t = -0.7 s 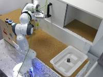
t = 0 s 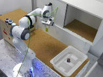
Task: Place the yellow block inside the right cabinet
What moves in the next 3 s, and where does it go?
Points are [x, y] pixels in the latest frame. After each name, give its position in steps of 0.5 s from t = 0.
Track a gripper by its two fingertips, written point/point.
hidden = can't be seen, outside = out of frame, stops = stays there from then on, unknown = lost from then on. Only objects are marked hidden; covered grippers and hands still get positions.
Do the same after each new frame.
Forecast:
yellow block: [47, 30] [56, 32] [64, 33] [70, 30] [74, 28] [75, 29] [77, 29]
gripper: [49, 28]/[47, 27] [59, 32]/[57, 31] [66, 31]/[64, 31] [71, 30]/[69, 29] [76, 27]/[74, 26] [77, 28]/[75, 27] [77, 27]/[72, 25]

